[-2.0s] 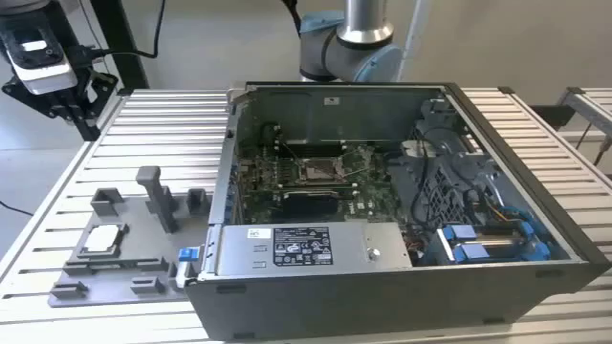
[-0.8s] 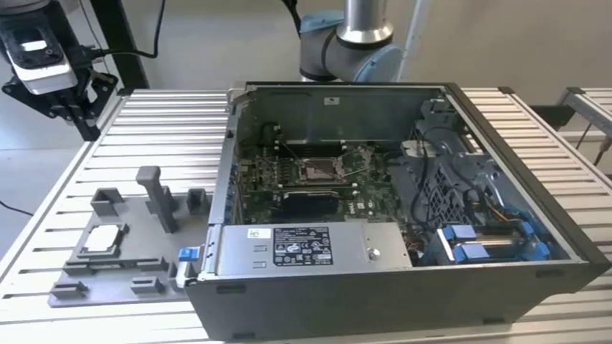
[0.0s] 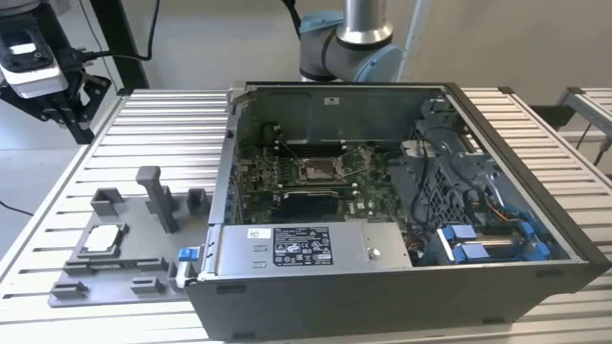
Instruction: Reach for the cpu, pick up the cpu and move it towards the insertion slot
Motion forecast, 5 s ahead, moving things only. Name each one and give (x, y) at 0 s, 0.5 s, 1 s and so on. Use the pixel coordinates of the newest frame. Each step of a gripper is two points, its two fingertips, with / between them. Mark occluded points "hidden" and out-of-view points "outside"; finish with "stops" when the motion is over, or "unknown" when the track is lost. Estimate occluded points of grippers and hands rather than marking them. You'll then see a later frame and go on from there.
gripper: (83, 136)/(83, 136) (78, 141)/(78, 141) (72, 145)/(72, 145) (69, 148)/(69, 148) (69, 148)/(69, 148) (99, 141)/(28, 141) (99, 141)/(28, 141) (99, 141)/(28, 141) (99, 141)/(28, 141) (100, 144)/(30, 144) (101, 148)/(32, 149)

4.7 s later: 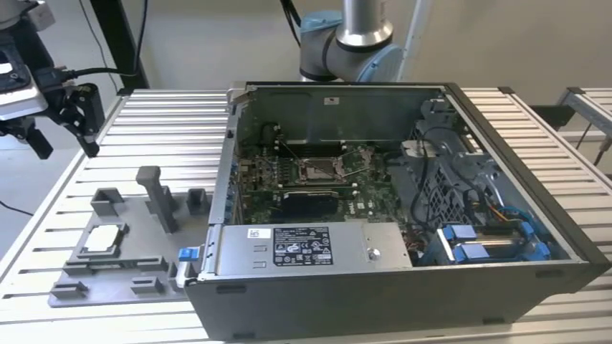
gripper: (100, 146)/(31, 146) (101, 150)/(32, 150) (101, 153)/(34, 154) (103, 157)/(36, 158) (104, 160)/(38, 161) (106, 164)/(41, 165) (108, 168)/(44, 169) (110, 173)/(46, 174) (110, 177)/(47, 178) (110, 184)/(47, 185) (110, 191)/(47, 193)

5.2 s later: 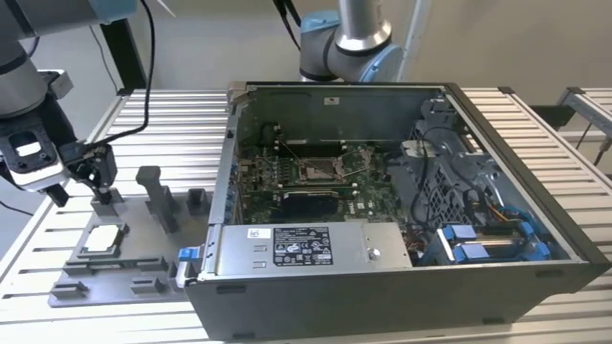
gripper: (111, 194)/(47, 195) (112, 198)/(50, 200) (114, 202)/(52, 203) (115, 205)/(54, 206) (115, 207)/(55, 209) (116, 209)/(56, 211) (117, 211)/(57, 213) (117, 212)/(58, 215) (117, 214)/(59, 217) stops

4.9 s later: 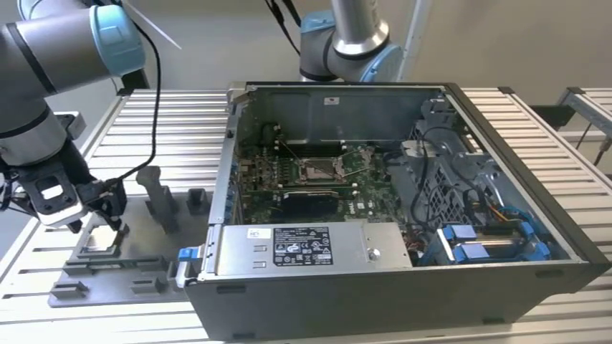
gripper: (118, 218)/(61, 221) (119, 221)/(62, 223) (120, 223)/(63, 226) (120, 225)/(63, 228) (121, 227)/(64, 230) (121, 228)/(65, 231) (122, 229)/(66, 231) (122, 229)/(66, 232) (122, 229)/(66, 232) (122, 229)/(66, 232) (98, 235)/(98, 235)

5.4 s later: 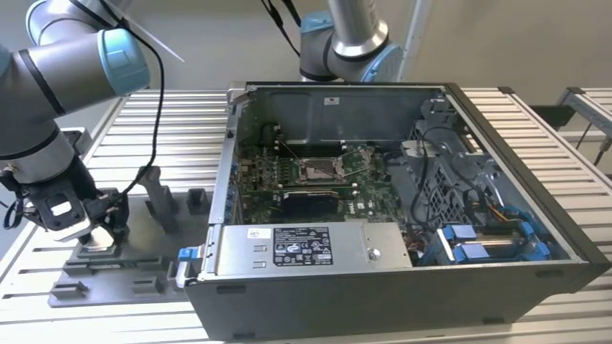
silver square CPU: (101, 238) (99, 236) (97, 233) (93, 229) (89, 224) (85, 220) (82, 216) (81, 214) (79, 212) (77, 210) (74, 206)
gripper: (98, 235)/(98, 235) (98, 234)/(98, 234) (96, 232)/(96, 232) (93, 228)/(93, 228) (91, 225)/(91, 225) (87, 220)/(87, 220) (82, 212)/(82, 212) (80, 210)/(80, 210) (80, 210)/(80, 210) (79, 208)/(79, 208) (76, 204)/(76, 204)

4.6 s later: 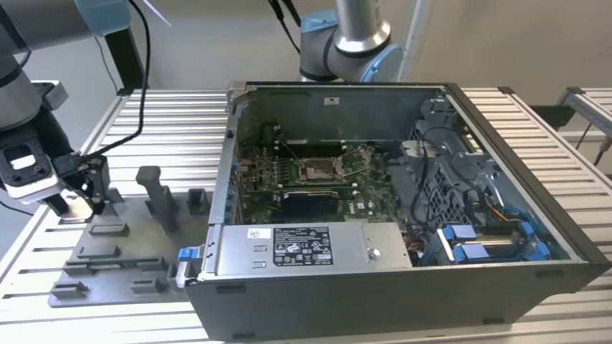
silver square CPU: (76, 209) (73, 206) (70, 202) (67, 199) (61, 192) (55, 185) (50, 177) (44, 170) (38, 163) (32, 156) (26, 149)
gripper: (79, 207)/(79, 207) (76, 203)/(76, 203) (73, 200)/(73, 200) (69, 195)/(69, 195) (65, 189)/(65, 189) (60, 182)/(60, 182) (55, 175)/(55, 175) (50, 168)/(50, 168) (44, 160)/(44, 160) (38, 151)/(38, 151) (33, 143)/(33, 143)

